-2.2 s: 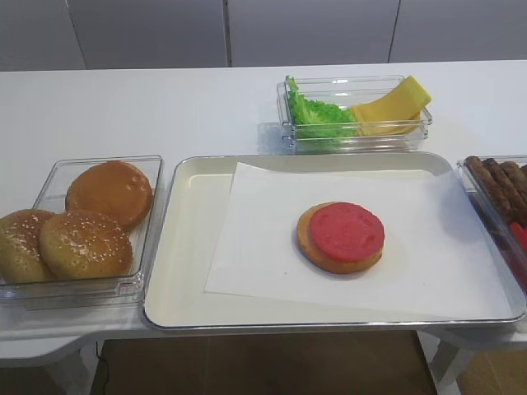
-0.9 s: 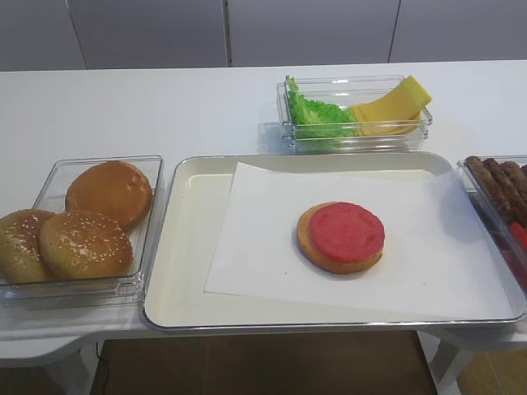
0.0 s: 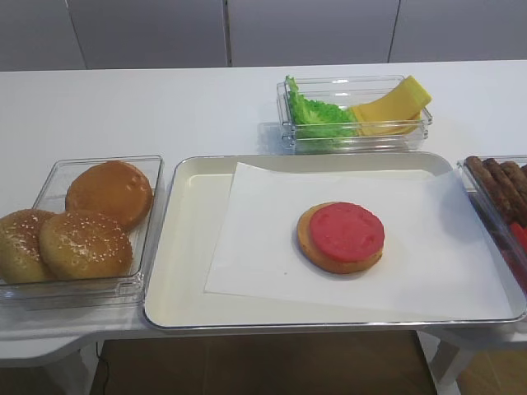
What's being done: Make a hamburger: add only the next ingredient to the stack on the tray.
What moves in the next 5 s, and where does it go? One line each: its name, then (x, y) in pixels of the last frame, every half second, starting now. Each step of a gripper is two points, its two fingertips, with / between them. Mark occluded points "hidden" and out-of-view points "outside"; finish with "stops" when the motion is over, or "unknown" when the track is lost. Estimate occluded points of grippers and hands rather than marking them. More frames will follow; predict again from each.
brown burger patty: (488, 190) (488, 190) (488, 190) (488, 190) (488, 190) (488, 190) (488, 190) (488, 190) (490, 190) (490, 180) (489, 162)
robot's right gripper: outside outside (497, 117)/outside (464, 153)/(497, 147) (462, 167)/(489, 160) (462, 171)/(488, 164) (463, 173)/(484, 167) (472, 171)/(482, 168) (472, 171)/(482, 168) (477, 158)/(486, 156) (484, 135)/(494, 133)

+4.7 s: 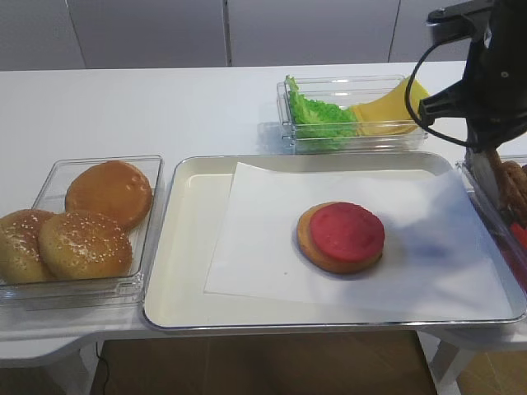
brown burger patty: (489, 174) (489, 156) (483, 143) (457, 150) (406, 159) (376, 175) (376, 184) (377, 191) (373, 193) (360, 205) (337, 226)
robot's right gripper: (478, 149)/(487, 147) (487, 128)/(496, 126) (485, 110)/(494, 109) (459, 116)/(468, 115) (402, 124)/(410, 123) (365, 144)/(372, 141) (364, 152)/(371, 149) (364, 164)/(371, 161) (361, 167)/(370, 163) (345, 177)/(374, 164) (336, 184)/(378, 166)

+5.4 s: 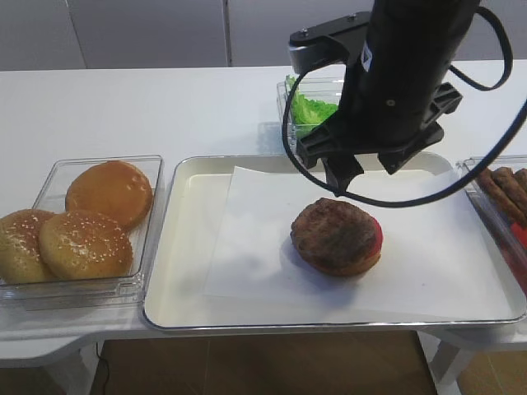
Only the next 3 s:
robot's right gripper: (338, 188)/(381, 170) (427, 151)/(475, 146) outside outside outside outside outside

